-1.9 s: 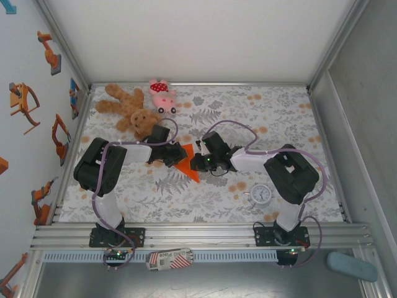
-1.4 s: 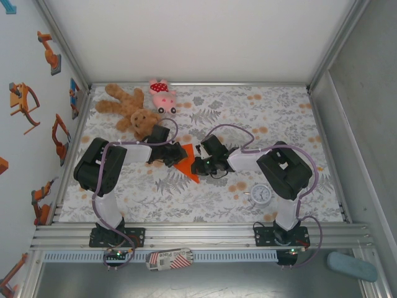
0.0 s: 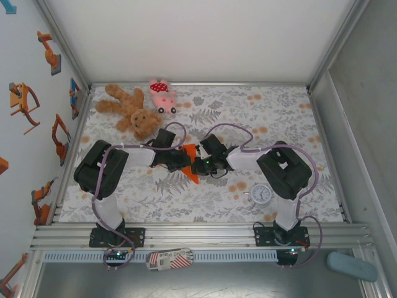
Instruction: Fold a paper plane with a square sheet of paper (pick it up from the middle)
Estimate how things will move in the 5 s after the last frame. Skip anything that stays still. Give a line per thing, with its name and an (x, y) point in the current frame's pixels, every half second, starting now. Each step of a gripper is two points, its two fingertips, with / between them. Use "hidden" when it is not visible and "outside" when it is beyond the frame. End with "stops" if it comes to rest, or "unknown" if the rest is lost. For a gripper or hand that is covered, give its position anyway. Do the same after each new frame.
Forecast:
orange folded paper: (187, 161) (186, 160) (185, 160) (186, 160) (187, 161) (188, 160) (188, 160) (188, 160) (187, 160) (186, 157) (186, 152)
robot's left gripper: (191, 164)/(192, 164) (183, 154)/(184, 154) (174, 146)/(174, 146) (176, 137)/(177, 137) (185, 156)/(185, 156) (186, 155)/(186, 155) (185, 155)/(185, 154) (184, 155)/(185, 155) (183, 150)/(187, 149) (157, 148)/(168, 141) (152, 147)/(165, 138)
robot's right gripper: (192, 173)/(192, 173) (193, 172)/(193, 172) (193, 172)/(193, 172) (194, 172)/(194, 172) (194, 173)/(194, 173) (191, 168)/(191, 168) (192, 170)/(192, 170) (201, 180)/(201, 180) (201, 168)/(205, 168) (192, 154)/(197, 155) (192, 156)/(193, 156)

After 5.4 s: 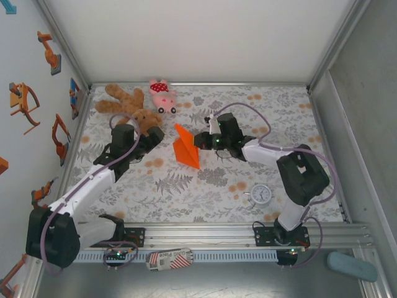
orange folded paper: (187, 147) (183, 132) (179, 121) (175, 121) (171, 121) (165, 123) (153, 129) (165, 137) (173, 143) (177, 146) (181, 146)
robot's left gripper: (148, 144)/(162, 133) (172, 130)/(179, 127) (183, 130)/(187, 130) (186, 129)/(187, 129) (184, 131)/(185, 131) (167, 134)/(168, 134) (162, 141)/(163, 141) (168, 149)/(169, 150) (176, 152)/(181, 155) (188, 157)/(199, 158) (173, 151)/(186, 150)
robot's right gripper: (192, 141)/(192, 141) (190, 121)/(190, 121) (188, 117)/(188, 117) (189, 116)/(189, 116) (195, 116)/(197, 120) (218, 123)/(225, 126) (232, 129)/(241, 132) (234, 134)/(242, 136) (233, 135)/(241, 138) (231, 132)/(249, 139) (228, 134)/(244, 141)

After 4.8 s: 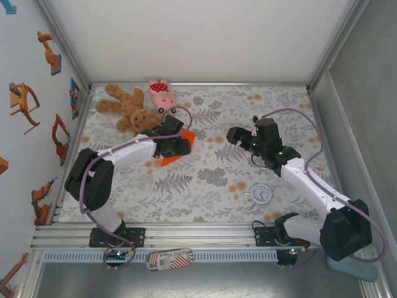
orange folded paper: (179, 146) (183, 147) (188, 147) (201, 153) (204, 155) (204, 155) (204, 156) (204, 156) (207, 154) (209, 154) (210, 155)
robot's left gripper: (175, 151)/(188, 150) (172, 150)/(184, 149) (175, 151)/(185, 148) (197, 163)/(202, 162) (198, 164)/(200, 164) (198, 164)/(200, 164) (198, 164)/(200, 164) (195, 163)/(199, 162) (197, 163)/(204, 165) (204, 165)/(211, 170) (203, 165)/(208, 170)
robot's right gripper: (230, 133)/(247, 140) (226, 137)/(240, 143) (222, 141)/(233, 148) (222, 151)/(231, 158) (212, 163)/(217, 167) (210, 162)/(213, 165) (208, 159)/(210, 161) (210, 161)/(210, 161) (212, 156)/(212, 156) stops

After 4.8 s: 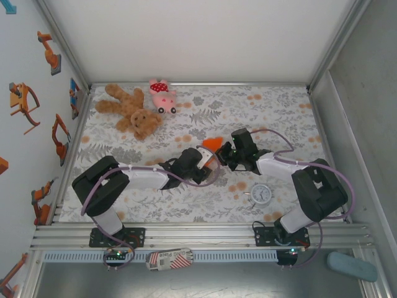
robot's left gripper: (203, 164)/(210, 170) (204, 165)/(207, 169) (204, 169)/(206, 171) (207, 171)/(209, 173) stops
robot's right gripper: (214, 156)/(214, 156) (214, 158)/(214, 158) (215, 151)/(224, 161) (225, 148)/(235, 157) (227, 153)/(238, 161) (227, 156)/(238, 164) (229, 162)/(239, 169) (223, 162)/(233, 168) (218, 156)/(228, 163) stops

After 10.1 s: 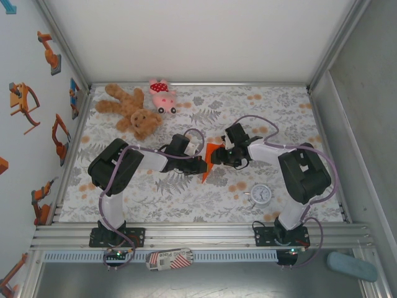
robot's left gripper: (209, 171)/(209, 171) (208, 171)/(209, 171) (207, 171)/(209, 170) (203, 173)/(206, 173) (203, 173)/(205, 173) (203, 174)/(204, 174) (203, 174)/(204, 174) (203, 174)/(204, 174) (203, 174)/(204, 174) (200, 173)/(202, 173) (199, 170)/(201, 170)
robot's right gripper: (212, 161)/(223, 163) (212, 162)/(223, 164) (212, 162)/(223, 164) (211, 162)/(223, 164) (211, 162)/(223, 164) (211, 161)/(223, 162) (205, 157)/(207, 158) (204, 163)/(205, 163) stops

